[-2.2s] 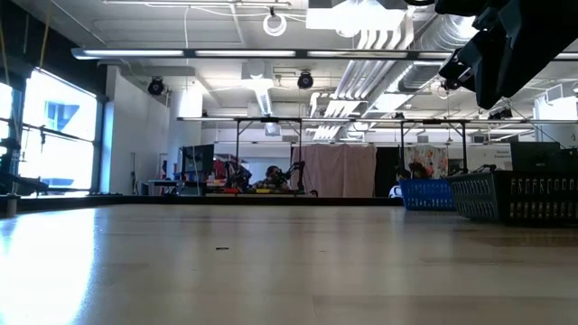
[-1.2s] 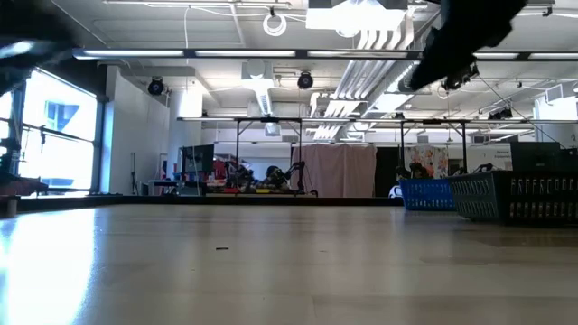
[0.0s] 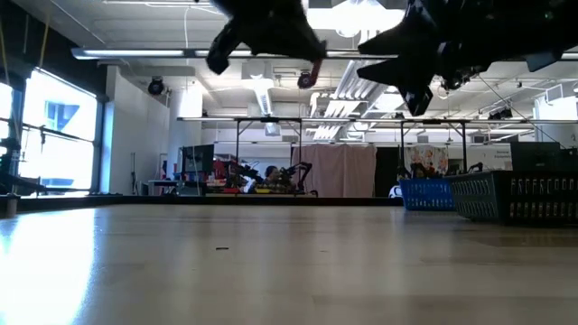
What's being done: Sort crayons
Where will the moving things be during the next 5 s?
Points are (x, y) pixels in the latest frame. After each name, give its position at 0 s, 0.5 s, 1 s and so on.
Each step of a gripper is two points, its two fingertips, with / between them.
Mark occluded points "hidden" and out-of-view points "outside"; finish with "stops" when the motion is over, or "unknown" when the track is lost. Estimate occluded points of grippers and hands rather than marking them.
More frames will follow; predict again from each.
red crayon: (318, 63) (340, 37) (342, 34) (345, 32) (344, 32) (434, 91) hidden hidden hidden hidden hidden
robot's left gripper: (320, 59)/(320, 59) (342, 31)/(342, 31) (345, 28)/(345, 28) (350, 22)/(350, 22) (351, 21)/(352, 21) (350, 35)/(358, 26) (341, 59)/(349, 52) (277, 130)/(285, 123) outside outside outside
robot's right gripper: (358, 58)/(356, 77) (359, 27)/(353, 55) (351, 31)/(346, 60) (307, 31)/(306, 56) (307, 46)/(306, 47) (395, 114)/(395, 114) (514, 181)/(514, 180) (534, 170)/(529, 174) (458, 113)/(451, 123) (433, 94)/(426, 105) (425, 85)/(418, 97)

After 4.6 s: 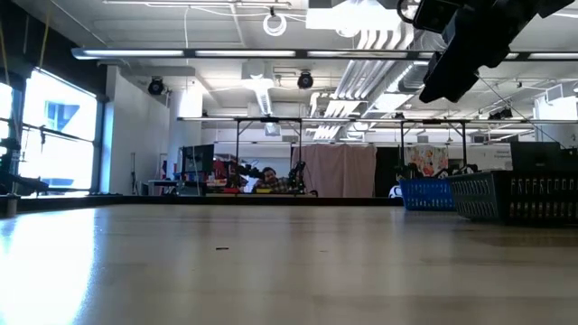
yellow crayon: hidden hidden hidden hidden hidden hidden (147, 123) (244, 50) (309, 5) (327, 9) (337, 60)
robot's left gripper: outside outside outside outside outside outside (216, 101)/(216, 101) (300, 3)/(300, 3) outside outside outside
robot's right gripper: (430, 91)/(423, 102) (425, 85)/(418, 97) (425, 85)/(418, 97) (425, 85)/(418, 97) (424, 84)/(417, 96) (422, 83)/(416, 95) (390, 69)/(388, 80) (341, 6)/(340, 20) outside/(325, 7) outside outside

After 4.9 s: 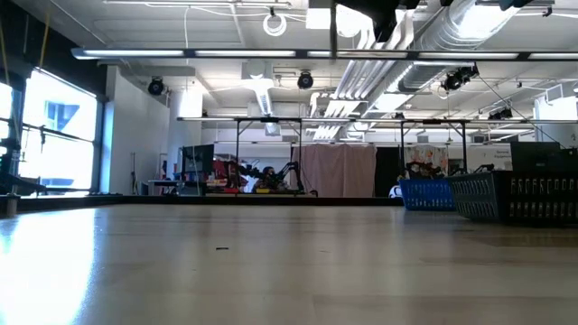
yellow crayon: (333, 27) (354, 193) (361, 227) (358, 226) (343, 224) (331, 219) (324, 216) (323, 214) (324, 203) (325, 189) hidden
robot's left gripper: outside outside (236, 12)/(236, 12) outside outside outside outside outside outside outside outside
robot's right gripper: outside (336, 10)/(333, 23) (377, 108)/(371, 125) (377, 205)/(370, 214) (350, 227)/(345, 229) (331, 199)/(327, 200) (312, 195)/(312, 194) (316, 215)/(318, 215) (316, 227)/(318, 227) (320, 213)/(320, 213) (372, 156)/(372, 156)

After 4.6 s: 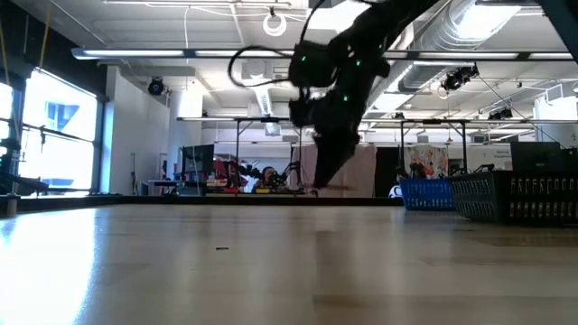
robot's left gripper: outside outside outside outside outside outside outside outside outside (244, 100)/(244, 100) (178, 84)/(178, 84)
robot's right gripper: (319, 196)/(319, 196) (386, 153)/(387, 153) (439, 181)/(440, 181) (431, 161)/(434, 162) (429, 82)/(429, 90) (432, 67)/(427, 77) (435, 90)/(431, 97) (456, 115)/(451, 125) (462, 122)/(457, 132) stops

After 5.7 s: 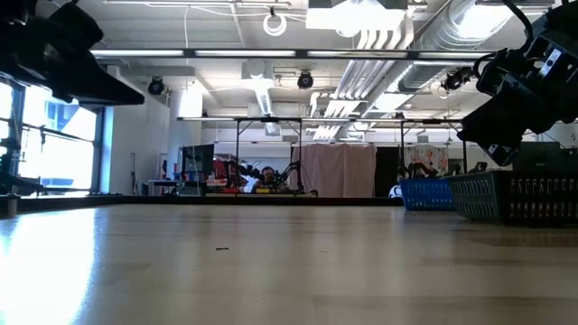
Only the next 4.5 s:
robot's left gripper: (145, 98)/(145, 98) (132, 85)/(132, 84) (90, 87)/(90, 87) (74, 97)/(74, 97) stops

